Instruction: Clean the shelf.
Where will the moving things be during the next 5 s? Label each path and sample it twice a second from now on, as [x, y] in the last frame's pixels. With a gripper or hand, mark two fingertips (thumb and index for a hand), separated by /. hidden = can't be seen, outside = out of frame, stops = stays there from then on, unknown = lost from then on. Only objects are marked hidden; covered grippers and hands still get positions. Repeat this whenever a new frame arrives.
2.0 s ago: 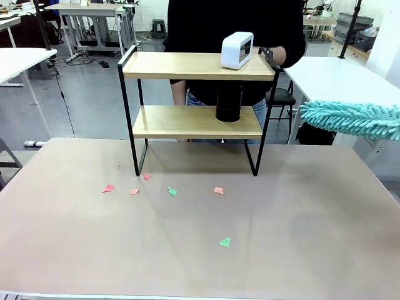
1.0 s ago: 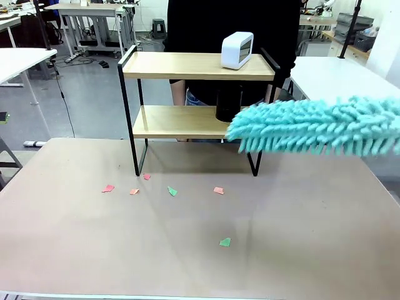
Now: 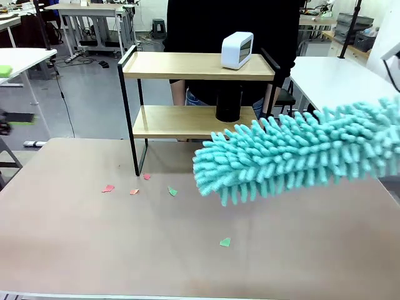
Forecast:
turquoise microfiber duster: [329, 144] [276, 134] [248, 136] [237, 144] [230, 149] [231, 149] [232, 149] [169, 105] [106, 61] [54, 33] [52, 67]
left gripper: [11, 71]/[34, 118] [103, 102]/[111, 149] [144, 124]/[145, 172] [150, 138]/[152, 189] [156, 152]/[157, 198] [160, 165]/[158, 194] [164, 178]/[159, 191] outside outside outside outside
right gripper: outside [347, 129]/[338, 124] [341, 133]/[332, 129] [331, 140]/[322, 136] [325, 144]/[317, 141] [326, 145]/[317, 141] [327, 145]/[318, 142] outside outside outside outside
hand on the left: [187, 143]/[183, 151] [186, 143]/[182, 151] [185, 143]/[182, 151] [185, 143]/[181, 151] [185, 143]/[181, 151] [185, 143]/[181, 151] [186, 143]/[182, 151] [186, 143]/[183, 150] [187, 142]/[183, 150] [178, 136]/[174, 143] [130, 104]/[128, 114]

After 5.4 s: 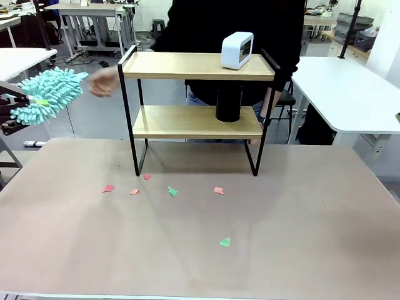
turquoise microfiber duster: [50, 94] [45, 90] [45, 88] [45, 86] [46, 81] [88, 57] [186, 7] [200, 14] [208, 14] [216, 15] [221, 15]
left gripper: [49, 103]/[46, 110] [44, 99]/[41, 107] [43, 99]/[41, 107] [42, 96]/[40, 107] [39, 91]/[40, 111] [32, 87]/[43, 122] [23, 88]/[49, 137] [59, 121]/[65, 159] [57, 118]/[65, 157] [54, 116]/[64, 155] [53, 115]/[64, 154]
right gripper: [399, 80]/[396, 117] [399, 80]/[397, 117] [399, 80]/[396, 117] [399, 80]/[396, 117] [399, 80]/[396, 117] [399, 76]/[390, 112] [399, 66]/[374, 101] [351, 110]/[338, 140] [352, 108]/[338, 138] [354, 106]/[339, 136] [354, 104]/[340, 135]
hand on the left: [91, 79]/[90, 90] [69, 65]/[60, 66] [74, 65]/[64, 67] [75, 63]/[65, 65] [77, 60]/[67, 62] [110, 51]/[104, 53] [186, 36]/[190, 39] [201, 47]/[203, 52] [207, 48]/[210, 52] [214, 48]/[217, 53] [217, 49]/[221, 53]
hand on the right: [255, 139]/[254, 148] [253, 139]/[251, 148] [251, 138]/[250, 147] [251, 138]/[249, 147] [251, 138]/[249, 147] [248, 137]/[246, 146] [243, 136]/[239, 143] [238, 134]/[236, 142] [241, 135]/[238, 142] [243, 135]/[240, 142] [245, 135]/[241, 142]

